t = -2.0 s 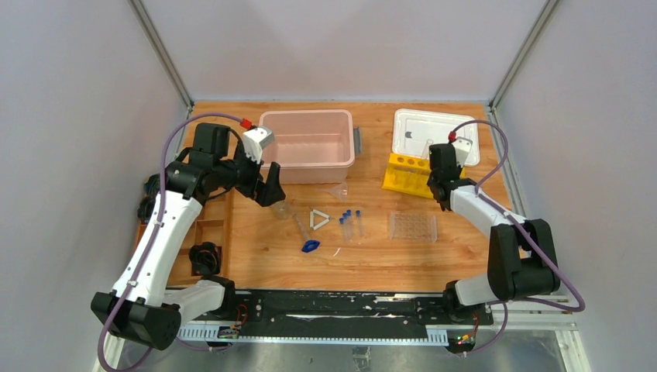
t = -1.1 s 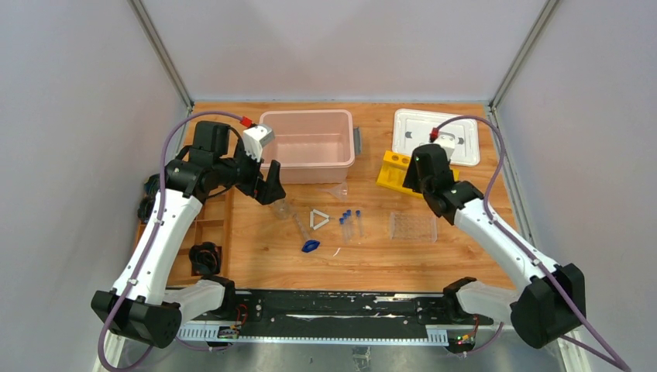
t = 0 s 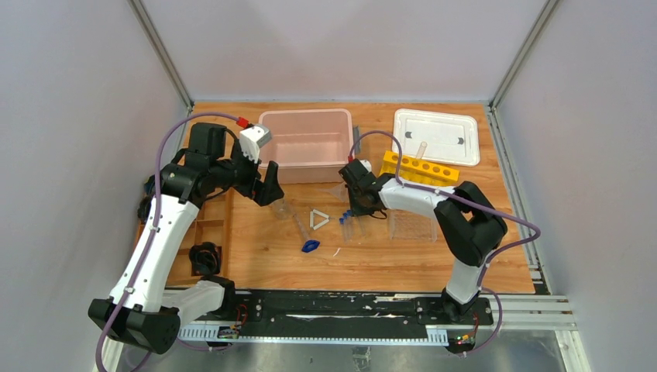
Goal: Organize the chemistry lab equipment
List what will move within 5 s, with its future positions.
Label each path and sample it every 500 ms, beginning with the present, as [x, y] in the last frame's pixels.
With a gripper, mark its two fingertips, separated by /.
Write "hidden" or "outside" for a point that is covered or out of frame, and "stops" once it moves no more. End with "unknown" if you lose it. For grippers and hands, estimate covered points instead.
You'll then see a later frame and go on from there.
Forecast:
blue-capped test tube: [359, 223] [351, 214] [319, 194] [290, 182] [281, 179] [276, 183] [294, 186] [342, 192] [381, 210] [399, 218] [398, 217]
robot's left gripper: [261, 177]/[284, 193] [264, 178]/[286, 194] [276, 181]/[293, 196] [287, 186]/[295, 196] [289, 192]/[291, 194] [282, 195]/[284, 198] [281, 195]/[284, 200] [268, 184]/[286, 205] stops
robot's right gripper: [355, 213]/[359, 213] [358, 202]/[358, 202] [318, 178]/[318, 178] [286, 166]/[286, 166] [283, 165]/[292, 164] [271, 172]/[285, 169] [277, 177]/[278, 177] [371, 176]/[372, 175] [404, 206]/[405, 206] [400, 203]/[402, 203] [399, 202]/[400, 202]

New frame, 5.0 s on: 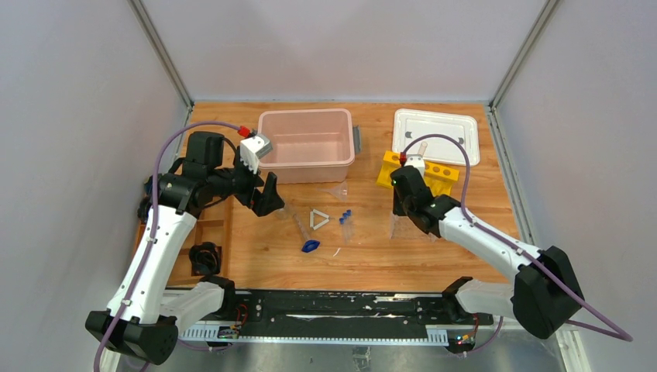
robot's right gripper: [399, 202]/[400, 202] [398, 203]/[400, 203] [399, 207]/[401, 207] [400, 210]/[401, 210] [395, 202]/[397, 202] [387, 204]/[401, 205] [377, 188]/[384, 188] [348, 217]/[354, 216] [348, 218]/[353, 217] [351, 220]/[355, 219] [357, 216]/[357, 216]

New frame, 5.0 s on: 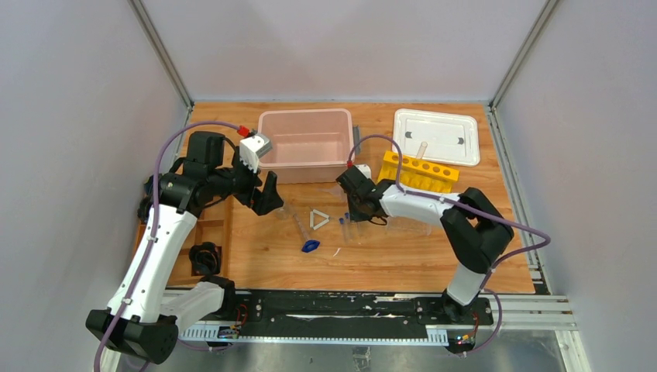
blue-capped test tube: [353, 224] [327, 195] [291, 180] [291, 178] [284, 187] [282, 191] [364, 207] [390, 216] hidden hidden hidden
robot's left gripper: [262, 184]/[283, 202] [265, 179]/[286, 197] [285, 187]/[297, 198] [292, 192]/[293, 193] [285, 198]/[286, 201] [282, 199]/[284, 203] [268, 186]/[286, 207] stops
robot's right gripper: [357, 217]/[357, 217] [326, 187]/[326, 187] [291, 172]/[291, 172] [287, 170]/[291, 169] [282, 175]/[292, 173] [283, 181]/[285, 181] [355, 181]/[358, 180] [392, 204]/[395, 203] [392, 209]/[395, 208] [393, 211]/[396, 211] [396, 214]/[398, 214]

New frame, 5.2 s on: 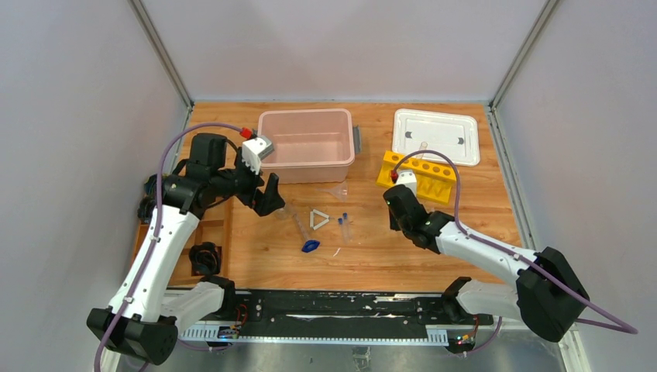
blue-capped test tube: [348, 226] [348, 226] [348, 226] [348, 226] [348, 226] [348, 226] [348, 226] [348, 226] [352, 215] [312, 192] [283, 175]
robot's left gripper: [264, 184]/[285, 202] [264, 183]/[284, 202] [262, 181]/[284, 200] [262, 181]/[283, 199] [261, 180]/[283, 199] [259, 180]/[282, 198] [257, 179]/[280, 197] [256, 179]/[280, 197] [255, 175]/[279, 193] [273, 183]/[290, 198] [283, 188]/[293, 199]
robot's right gripper: [396, 214]/[399, 213] [396, 212]/[399, 212] [397, 216]/[404, 216] [396, 211]/[403, 211] [387, 183]/[396, 183] [349, 214]/[357, 213] [346, 224]/[351, 222] [346, 219]/[350, 218] [350, 204]/[350, 204] [305, 176]/[305, 176] [282, 165]/[282, 165]

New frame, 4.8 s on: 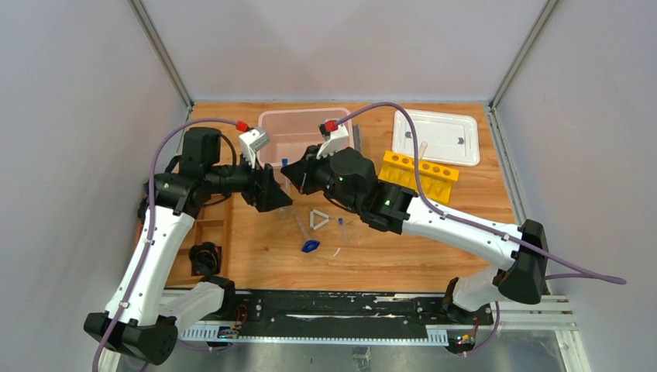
blue-capped test tube: [285, 177] [282, 173] [281, 176] [276, 183] [275, 186] [274, 189] [336, 196] [408, 208] [414, 213] stops
robot's left gripper: [280, 187]/[293, 200] [288, 192]/[290, 195] [283, 194]/[285, 197] [279, 195]/[281, 199] [279, 198]/[280, 201] [277, 200]/[279, 203] [262, 187]/[280, 211] stops
robot's right gripper: [285, 168]/[285, 168] [281, 163]/[281, 163] [280, 158]/[296, 156] [278, 175]/[294, 170] [274, 181]/[284, 178] [276, 180]/[277, 180] [341, 176]/[343, 176] [424, 198]/[425, 198] [423, 198]/[425, 198] [421, 202]/[423, 202] [420, 206]/[421, 206]

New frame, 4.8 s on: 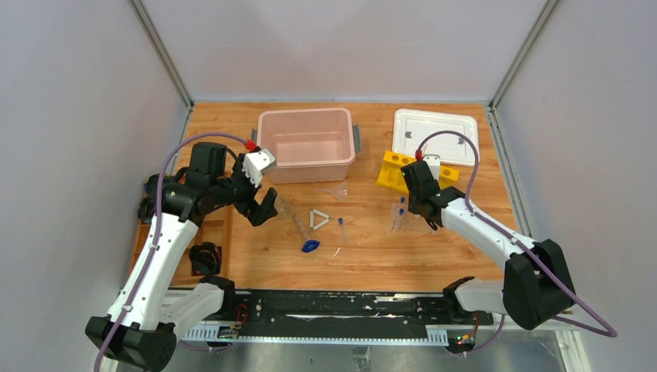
blue-capped test tube: [343, 230] [343, 230] [343, 230] [343, 230] [344, 230] [337, 214] [322, 195] [297, 182] [288, 178] [285, 185] [282, 192]
robot's left gripper: [259, 188]/[278, 212] [258, 188]/[277, 211] [258, 186]/[277, 209] [254, 181]/[275, 203] [252, 180]/[274, 202] [253, 174]/[276, 195] [268, 175]/[287, 192] [288, 180]/[297, 189] [294, 187]/[295, 189] [289, 195]/[291, 197] [287, 198]/[288, 200]
robot's right gripper: [420, 204]/[422, 204] [417, 206]/[423, 206] [410, 184]/[418, 185] [339, 210]/[349, 208] [340, 223]/[347, 221] [342, 212]/[342, 212] [313, 170]/[313, 170] [291, 168]/[291, 168] [289, 164]/[296, 163] [283, 172]/[295, 170] [278, 184]/[286, 182]

